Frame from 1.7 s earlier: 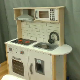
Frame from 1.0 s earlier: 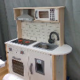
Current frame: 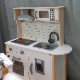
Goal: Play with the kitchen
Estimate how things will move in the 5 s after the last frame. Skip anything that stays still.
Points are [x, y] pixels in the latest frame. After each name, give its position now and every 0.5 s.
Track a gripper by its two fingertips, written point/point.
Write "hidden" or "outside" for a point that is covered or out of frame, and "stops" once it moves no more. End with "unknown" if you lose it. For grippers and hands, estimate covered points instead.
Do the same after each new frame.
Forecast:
gripper: [9, 56]/[14, 60] [12, 55]/[16, 60] [13, 53]/[17, 58] [13, 51]/[18, 56] [15, 50]/[19, 55] [17, 49]/[21, 55] [16, 49]/[21, 55] [18, 50]/[22, 56] [20, 49]/[24, 55] [21, 50]/[22, 54] [22, 52]/[22, 52]

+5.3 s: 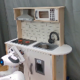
gripper: [22, 52]/[22, 52] [22, 52]/[22, 52] [22, 52]/[22, 52] [22, 52]/[22, 52] [22, 52]/[22, 52] [22, 52]/[22, 52] [20, 52]/[25, 53] [18, 50]/[23, 52] [16, 47]/[22, 49] [16, 42]/[21, 44] [15, 37]/[20, 38]

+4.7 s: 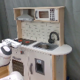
gripper: [15, 40]/[21, 42] [15, 35]/[20, 37] [16, 31]/[22, 32] [18, 26]/[23, 27] [19, 22]/[24, 23] [21, 20]/[26, 21] [23, 18]/[29, 20] [27, 19]/[32, 20] [30, 19]/[36, 20] [32, 19]/[38, 20] [33, 19]/[40, 19]

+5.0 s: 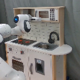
white toy microwave door: [46, 15] [46, 15] [46, 15] [46, 15] [46, 15] [45, 15] [45, 15] [45, 15] [44, 15] [44, 15] [45, 15]
gripper: [33, 19]/[40, 19] [34, 18]/[40, 18] [33, 17]/[39, 17] [35, 17]/[38, 17] [36, 17]/[36, 17] [35, 17]/[35, 17] [34, 17]/[34, 17] [33, 18]/[33, 18] [33, 18]/[33, 18] [31, 18]/[34, 18] [24, 15]/[31, 16]

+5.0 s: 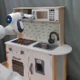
gripper: [24, 15]/[31, 16] [19, 14]/[26, 15] [19, 12]/[26, 14] [18, 11]/[25, 13] [17, 9]/[23, 11] [15, 8]/[22, 11] [15, 8]/[21, 11] [15, 8]/[21, 12] [15, 9]/[21, 13] [16, 10]/[21, 14] [16, 11]/[22, 15]

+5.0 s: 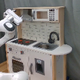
gripper: [16, 11]/[22, 15] [16, 11]/[22, 16] [17, 12]/[22, 17] [18, 12]/[22, 18] [18, 11]/[22, 18] [18, 11]/[21, 18] [18, 12]/[21, 19] [20, 12]/[22, 19] [23, 12]/[25, 19] [24, 16]/[24, 16] [29, 16]/[29, 16]

